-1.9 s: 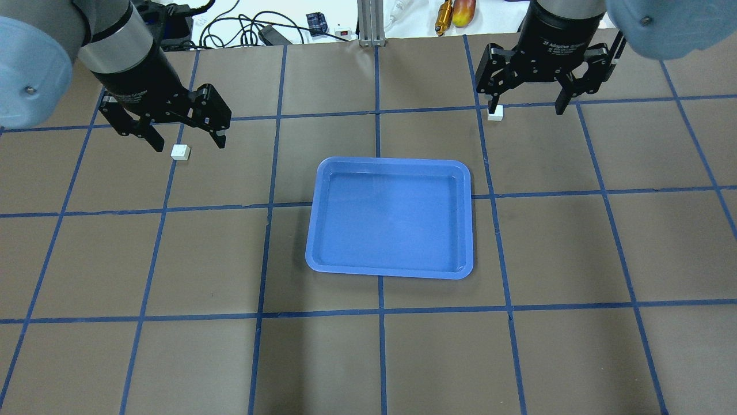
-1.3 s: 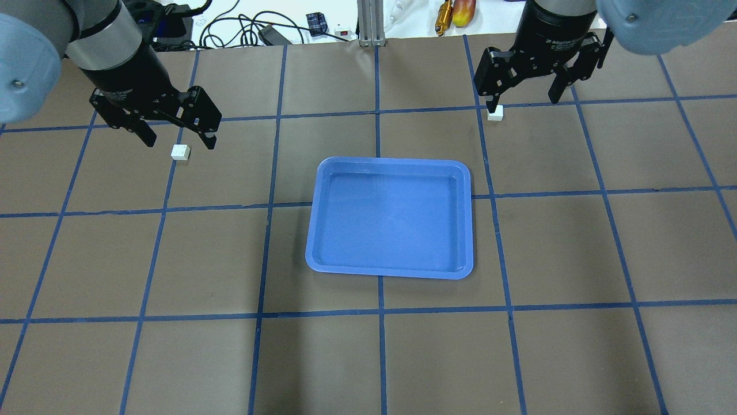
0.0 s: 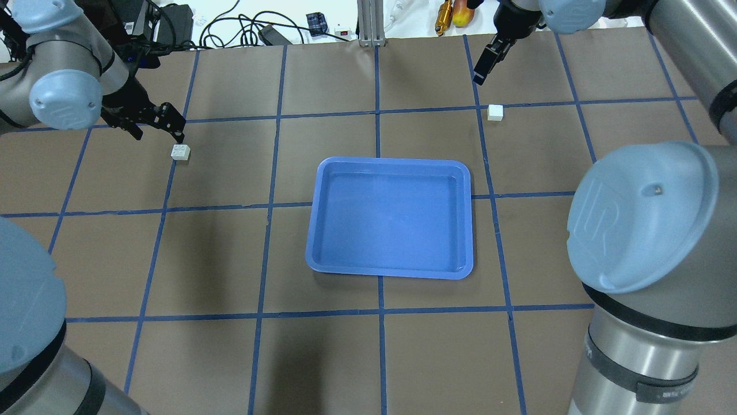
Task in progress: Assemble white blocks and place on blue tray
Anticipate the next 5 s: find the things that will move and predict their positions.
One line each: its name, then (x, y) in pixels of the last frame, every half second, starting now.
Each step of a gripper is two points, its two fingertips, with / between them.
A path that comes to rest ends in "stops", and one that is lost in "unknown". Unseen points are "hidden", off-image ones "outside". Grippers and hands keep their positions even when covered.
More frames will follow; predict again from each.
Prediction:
small white block: (181, 152) (181, 152) (181, 152) (179, 152) (178, 149) (199, 137) (258, 136) (312, 160) (345, 183) (367, 201) (376, 208)
small white block: (495, 113) (495, 113) (495, 113) (495, 113) (495, 113) (495, 113) (495, 113) (495, 113) (495, 110) (495, 106) (489, 133)
robot's left gripper: (142, 137)/(181, 140) (157, 139)/(191, 144) (164, 148)/(196, 152) (166, 153)/(191, 155) (172, 153)/(185, 154) (193, 138)/(207, 139) (251, 135)/(266, 135) (309, 164)/(325, 164) (345, 190)/(361, 190) (362, 206)/(378, 205) (370, 212)/(386, 211)
robot's right gripper: (478, 83)/(497, 60) (501, 95)/(511, 73) (514, 105)/(518, 80) (508, 124)/(509, 99) (499, 123)/(501, 99) (501, 117)/(503, 90) (502, 125)/(504, 100) (494, 125)/(496, 103) (493, 118)/(494, 107) (493, 111)/(494, 100) (488, 139)/(487, 126)

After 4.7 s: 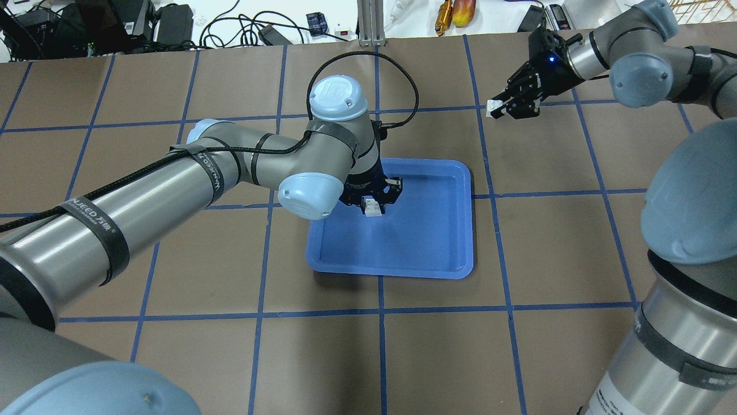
small white block: (372, 206) (378, 209) (381, 212) (383, 216) stops
small white block: (494, 108) (484, 152) (462, 193) (442, 210) (433, 214) (419, 212) (409, 213) (405, 214) (400, 216) stops
robot's left gripper: (367, 211)/(382, 210) (372, 213)/(387, 212) (375, 217)/(391, 216) (375, 220)/(394, 218) (363, 212)/(403, 208) (339, 192)/(381, 189) (284, 164)/(329, 161) (235, 146)/(283, 141) (203, 141)/(253, 135) (190, 141)/(242, 135) (173, 142)/(226, 136)
robot's right gripper: (491, 117)/(491, 105) (483, 162)/(481, 149) (460, 203)/(458, 188) (441, 221)/(439, 206) (432, 223)/(430, 208) (418, 219)/(417, 205) (408, 221)/(406, 207) (404, 222)/(402, 207) (400, 224)/(398, 209) (397, 224)/(396, 209) (394, 226)/(392, 212)

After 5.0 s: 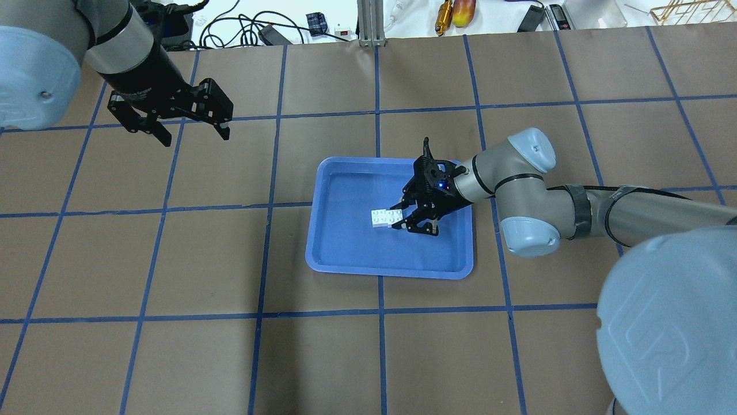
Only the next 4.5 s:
robot's left gripper: (173, 142)/(226, 136) (174, 144)/(227, 137) (176, 145)/(229, 139) (175, 146)/(228, 140) (171, 148)/(225, 141) (152, 151)/(209, 146) (148, 155)/(206, 151) stops
robot's right gripper: (394, 226)/(392, 212) (394, 227)/(392, 213) (394, 228)/(392, 213) (398, 237)/(395, 202) (408, 207)/(413, 170) (436, 169)/(452, 133) (467, 147)/(499, 115) (513, 121)/(567, 100) (520, 118)/(585, 112) (512, 110)/(576, 109)

